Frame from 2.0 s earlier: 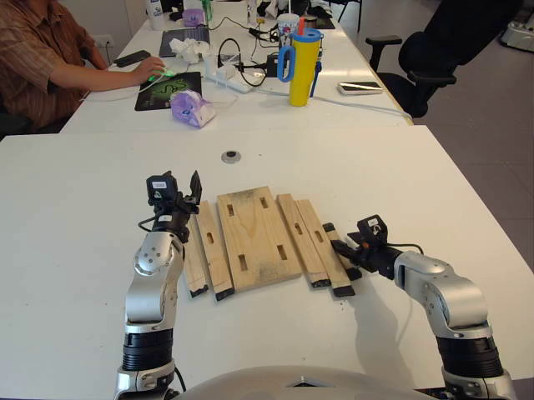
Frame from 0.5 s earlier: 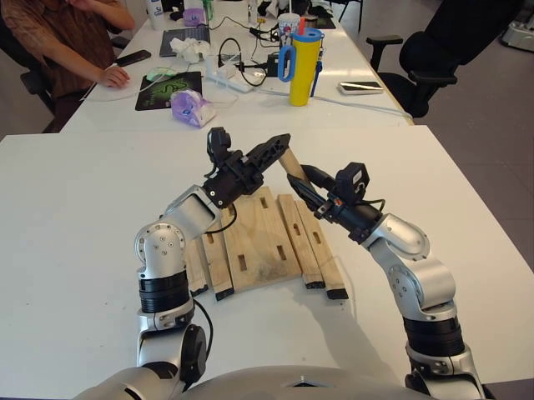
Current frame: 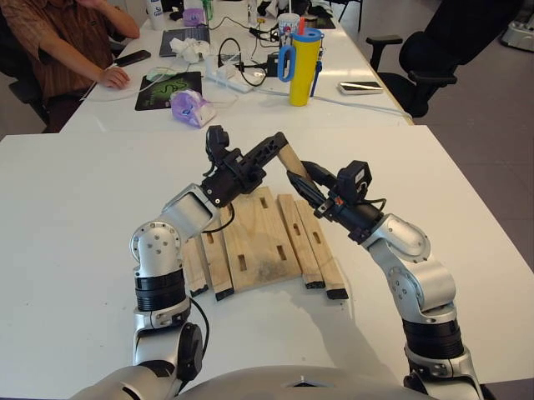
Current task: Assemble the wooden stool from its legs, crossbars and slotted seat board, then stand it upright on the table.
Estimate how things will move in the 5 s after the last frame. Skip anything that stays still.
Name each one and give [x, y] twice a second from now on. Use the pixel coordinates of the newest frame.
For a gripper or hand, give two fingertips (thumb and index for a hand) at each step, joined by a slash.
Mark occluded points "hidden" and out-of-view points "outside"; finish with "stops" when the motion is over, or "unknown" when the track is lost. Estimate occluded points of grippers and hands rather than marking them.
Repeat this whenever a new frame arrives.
short wooden crossbar: [294, 166] [251, 156] [200, 217] [194, 220] [193, 223] [185, 225] [179, 236] [173, 246] [169, 225] [190, 199] [215, 181]
slotted wooden leg: [214, 249] [214, 249] [214, 249] [214, 249] [213, 249] [207, 253] [191, 271] [174, 288] [173, 284] stops
slotted wooden leg: [191, 248] [191, 248] [189, 248] [189, 248] [188, 248] [185, 248] [174, 249] [163, 251] [162, 251] [162, 251] hidden
left gripper: [278, 136]/[284, 133] [223, 126]/[229, 124] [175, 196]/[180, 194] [164, 197]/[170, 197] [163, 200]/[170, 200] [158, 199]/[166, 200] [166, 206]/[173, 206] [174, 212]/[181, 212] [165, 183]/[173, 182] [172, 157]/[181, 157] [198, 140]/[208, 140]
right gripper: [286, 171]/[300, 162] [306, 195]/[324, 183] [330, 189]/[348, 182] [323, 192]/[341, 184] [317, 194]/[334, 186] [315, 198]/[332, 190] [315, 198]/[332, 191] [315, 198]/[332, 192] [312, 196]/[329, 189] [261, 207]/[277, 194] [219, 215]/[229, 203]

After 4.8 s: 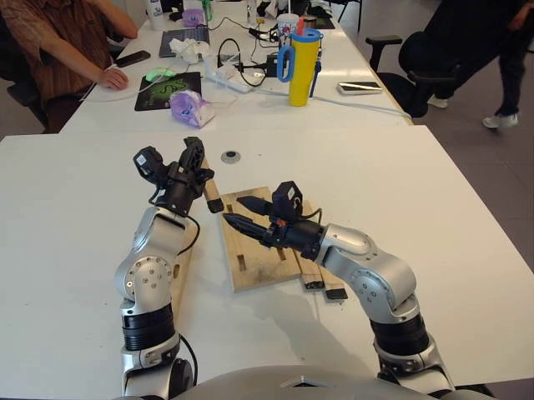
short wooden crossbar: [208, 179] [227, 185] [203, 190] [175, 207] [155, 248] [159, 251] [156, 257] [153, 262] [176, 235] [189, 218] [185, 217]
slotted wooden leg: [174, 283] [174, 283] [174, 283] [174, 283] [174, 283] [173, 283] [166, 285] [163, 284] [179, 256] [189, 243] [187, 244]
left gripper: [187, 138]/[197, 138] [214, 143]/[224, 143] [183, 155]/[194, 158] [151, 179]/[163, 185] [133, 221]/[144, 228] [139, 223]/[150, 229] [139, 229]/[151, 236] [136, 244]/[148, 249] [164, 214]/[174, 218] [184, 193]/[191, 199] [166, 125]/[183, 128]
right gripper: [223, 215]/[237, 199] [214, 214]/[218, 208] [252, 208]/[257, 203] [290, 202]/[296, 198] [312, 199]/[318, 196] [311, 201]/[317, 199] [309, 204]/[315, 202] [305, 203]/[310, 201] [296, 201]/[302, 198] [293, 194]/[299, 191] [292, 194]/[298, 191]

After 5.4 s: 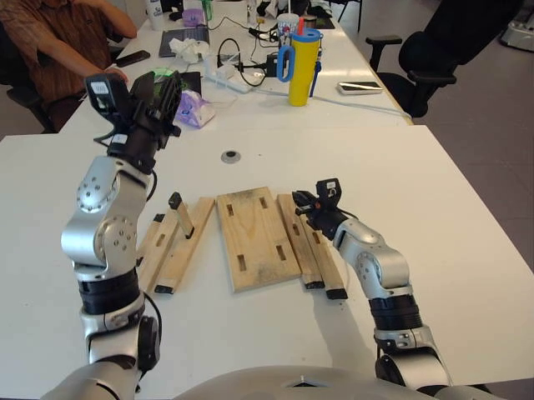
short wooden crossbar: [182, 216] [184, 216] [184, 217] [185, 216] [185, 212] [187, 212] [184, 212] [166, 148] [192, 91] [222, 77] [240, 85]
slotted wooden leg: [186, 244] [186, 244] [186, 244] [187, 242] [189, 238] [189, 238] [189, 238] [184, 177] [223, 131] [258, 122] [274, 131]
left gripper: [153, 72]/[177, 71] [159, 88]/[184, 89] [175, 137]/[197, 139] [183, 157]/[202, 158] [181, 148]/[201, 150] [164, 196]/[183, 198] [177, 212]/[197, 212] [159, 148]/[172, 145] [183, 89]/[196, 84] [211, 73]/[224, 68] [229, 79]/[242, 76]
right gripper: [292, 193]/[298, 191] [286, 193]/[292, 190] [283, 193]/[290, 190] [282, 194]/[288, 190] [281, 194]/[288, 191] [285, 198]/[291, 195] [283, 197]/[289, 194] [294, 179]/[304, 177] [303, 139]/[304, 143] [308, 115]/[301, 124] [310, 106]/[300, 117]

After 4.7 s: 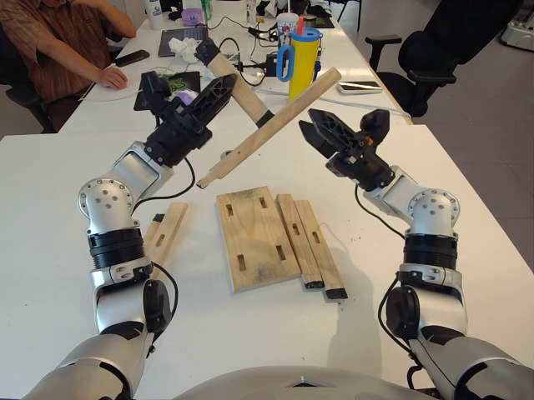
short wooden crossbar: [235, 83] [244, 86] [249, 88] [254, 88] [346, 58] [306, 106] [273, 169] [255, 193] [238, 218] [246, 216] [244, 216]
slotted wooden leg: [270, 128] [277, 134] [282, 137] [288, 138] [372, 109] [341, 141] [313, 187] [295, 203] [283, 210] [289, 208] [287, 208]
slotted wooden seat board: [257, 238] [257, 238] [257, 238] [257, 238] [257, 238] [258, 238] [242, 227] [244, 226] [249, 225] stops
left gripper: [224, 78]/[236, 74] [233, 80]/[246, 77] [236, 79]/[248, 76] [221, 64]/[234, 62] [259, 241]/[266, 261] [254, 263]/[259, 290] [232, 249]/[231, 274] [231, 248]/[227, 272] [236, 246]/[235, 271] [242, 244]/[244, 268] [239, 244]/[245, 267]
right gripper: [309, 109]/[299, 121] [311, 104]/[300, 114] [313, 100]/[302, 110] [320, 98]/[307, 107] [410, 76]/[396, 85] [361, 113]/[358, 115] [322, 168]/[320, 157] [299, 186]/[296, 173] [276, 212]/[273, 189] [288, 217]/[289, 186] [304, 228]/[317, 211]
hand on the left: [120, 73]/[127, 80] [120, 73]/[127, 80] [120, 73]/[127, 80] [120, 73]/[127, 80] [119, 73]/[126, 80] [122, 72]/[128, 79] [119, 74]/[126, 81] [121, 75]/[128, 82] [127, 75]/[133, 82] [130, 82]/[136, 89] [125, 85]/[132, 92]

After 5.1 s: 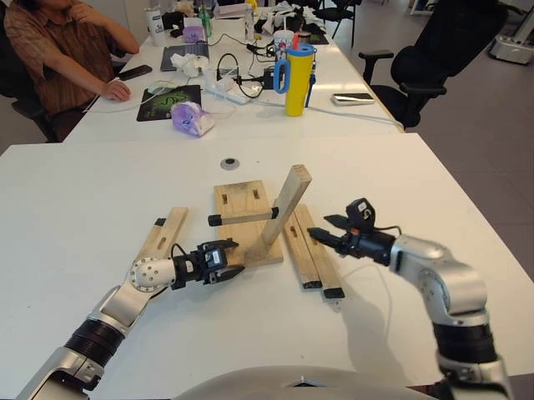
short wooden crossbar: [244, 217] [243, 217] [245, 216] [253, 213] stops
slotted wooden leg: [286, 208] [286, 208] [288, 206] [295, 201] [295, 197] stops
slotted wooden leg: [297, 243] [297, 243] [298, 243] [303, 240] [306, 223] [291, 192] [276, 160] [265, 162] [262, 194] [244, 208] [199, 225]
slotted wooden leg: [317, 250] [317, 250] [321, 248] [330, 245] [333, 243] stops
left gripper: [239, 244]/[244, 267] [238, 244]/[244, 267] [240, 244]/[248, 266] [246, 241]/[255, 263] [247, 235]/[255, 257] [244, 210]/[249, 230] [241, 184]/[242, 203] [241, 164]/[240, 180] [240, 162]/[243, 173] [217, 183]/[228, 190] [178, 205]/[186, 210]
right gripper: [307, 230]/[324, 217] [285, 252]/[305, 245] [289, 256]/[308, 248] [292, 255]/[309, 248] [302, 240]/[316, 233] [302, 225]/[312, 212] [301, 210]/[309, 191] [298, 215]/[302, 190] [294, 237]/[297, 210] [290, 242]/[294, 216] [271, 246]/[279, 224]
hand on the left: [124, 86]/[131, 93] [124, 86]/[130, 93] [126, 86]/[132, 92] [131, 84]/[137, 91] [129, 83]/[135, 89] [126, 79]/[133, 86] [123, 75]/[130, 82] stops
hand on the right: [73, 12]/[69, 4] [70, 12]/[67, 4] [75, 13]/[73, 4] [81, 11]/[79, 3] [79, 9]/[76, 2] [79, 7]/[74, 1] stops

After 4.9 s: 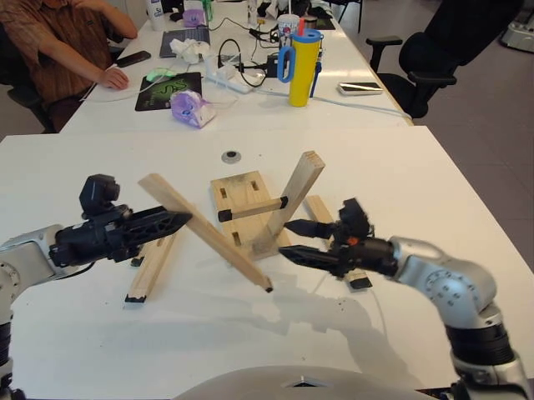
short wooden crossbar: [253, 209] [254, 208] [261, 204] [261, 204] [261, 205] [266, 204] [275, 202] [278, 198] [277, 196] [277, 194] [276, 192]
slotted wooden leg: [296, 195] [297, 193] [301, 188] [301, 188] [301, 188] [307, 190] [315, 190] [317, 186] [317, 183] [317, 181] [317, 178]
slotted wooden seat board: [249, 217] [249, 217] [253, 214] [253, 214] [253, 214] [258, 214] [268, 212] [272, 209] [271, 207] [271, 205] [270, 202]
slotted wooden leg: [206, 232] [171, 198] [189, 198] [199, 205] [212, 202] [218, 208] [233, 206] [239, 201] [238, 198] [236, 195] [235, 192]
left gripper: [184, 210]/[193, 216] [154, 183]/[161, 188] [171, 183]/[179, 188] [183, 192]/[192, 198] [204, 185]/[212, 202] [212, 194]/[220, 215] [228, 191]/[236, 211] [234, 186]/[243, 204] [234, 183]/[242, 201] [233, 179]/[241, 198] [232, 176]/[240, 195]
right gripper: [279, 249]/[284, 224] [242, 236]/[263, 225] [248, 248]/[269, 233] [247, 249]/[267, 233] [244, 254]/[264, 236] [246, 253]/[265, 236] [247, 254]/[266, 237] [244, 247]/[257, 237] [253, 238]/[263, 230] [262, 229]/[270, 224] [270, 221]/[276, 217]
hand on the left: [122, 73]/[128, 80] [121, 73]/[128, 80] [121, 73]/[128, 80] [122, 73]/[128, 80] [121, 74]/[128, 81] [127, 75]/[133, 82] [133, 82]/[139, 89] [133, 82]/[140, 88] [130, 79]/[137, 85] [126, 76]/[133, 82] [123, 72]/[129, 79]
hand on the right: [79, 3]/[72, 0] [78, 3]/[71, 0] [78, 3]/[71, 0] [78, 3]/[71, 0] [78, 4]/[70, 0] [82, 5]/[75, 0] [85, 11]/[82, 3] [86, 10]/[83, 2] [84, 8]/[79, 1] [81, 6]/[75, 1] [79, 3]/[72, 0]

